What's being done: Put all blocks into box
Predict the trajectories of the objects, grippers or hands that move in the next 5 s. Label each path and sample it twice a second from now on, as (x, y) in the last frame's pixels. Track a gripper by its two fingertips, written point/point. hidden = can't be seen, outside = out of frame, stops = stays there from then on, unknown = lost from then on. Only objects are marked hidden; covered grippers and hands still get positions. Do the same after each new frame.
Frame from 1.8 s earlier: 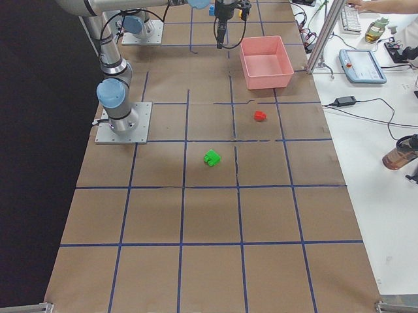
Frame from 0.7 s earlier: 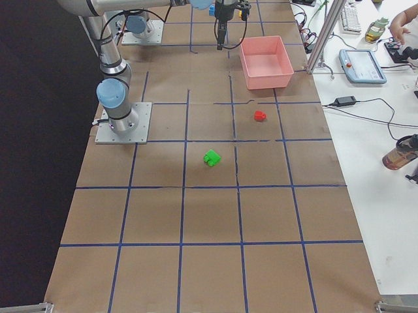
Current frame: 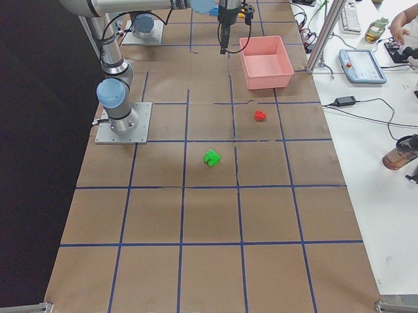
green block: (212, 158) (212, 158) (212, 158) (212, 158) (212, 158) (212, 158) (212, 158) (213, 158) (218, 156) (233, 141) (244, 109)
blue block: (216, 11) hidden hidden hidden (216, 11) (227, 8) (239, 17) (251, 32) (258, 47) (255, 57) hidden
robot's left gripper: outside outside/(225, 1) (225, 2)/(221, 8) (221, 9)/(217, 15) (220, 12)/(218, 15) (230, 8)/(228, 10) (248, 17)/(246, 20) (263, 31)/(259, 34) (263, 43)/(259, 46) (266, 35)/(256, 43) (262, 12)/(255, 21)
robot's right gripper: (223, 42)/(223, 54) (226, 59)/(230, 74) (220, 84)/(232, 99) (219, 118)/(234, 133) (215, 142)/(227, 156) (210, 147)/(222, 161) (206, 151)/(218, 165) (206, 156)/(215, 166) (212, 155)/(220, 165) (230, 141)/(238, 151) (245, 111)/(253, 120)

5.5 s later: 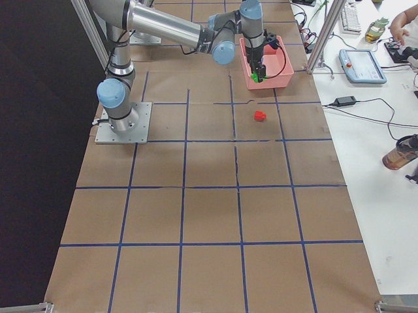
green block: (256, 77) (261, 74) (266, 71) (267, 70) (267, 70) hidden hidden hidden hidden hidden hidden
red block: (260, 116) (260, 116) (260, 116) (260, 116) (260, 116) (260, 116) (260, 116) (260, 116) (260, 116) (264, 103) (267, 90)
yellow block: hidden hidden (244, 13) hidden hidden hidden hidden (262, 41) (263, 54) hidden hidden
robot's left gripper: (248, 0)/(245, 8) (245, 3)/(241, 10) (246, 9)/(243, 16) (245, 13)/(242, 19) (247, 12)/(245, 17) (256, 15)/(253, 20) (263, 29)/(257, 34) (263, 38)/(256, 44) (259, 29)/(250, 37) (244, 11)/(240, 20) outside/(229, 1)
robot's right gripper: (254, 74)/(260, 82) (264, 57)/(269, 64) (266, 57)/(270, 67) (265, 55)/(269, 67) (266, 58)/(270, 71) (269, 76)/(276, 89) (268, 96)/(273, 109) (262, 107)/(264, 120) (259, 111)/(260, 121) (263, 114)/(264, 119) (270, 102)/(271, 107)

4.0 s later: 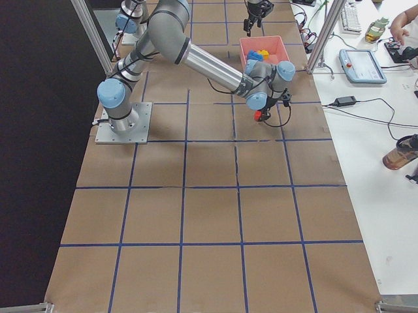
red block: (260, 116) (264, 103) (267, 90) (271, 76) (269, 70) (267, 63) (266, 59) hidden hidden hidden hidden
robot's left gripper: (259, 29)/(250, 37) (244, 11)/(240, 20) outside/(229, 1) outside outside stops
robot's right gripper: (259, 111)/(260, 121) (263, 114)/(264, 119) (270, 102)/(271, 107) (272, 75)/(273, 80) (266, 56)/(267, 61) (265, 59)/(267, 67) (266, 57)/(270, 69) (267, 61)/(275, 71) (263, 59)/(269, 71) (240, 50)/(242, 63) (227, 44)/(227, 57)

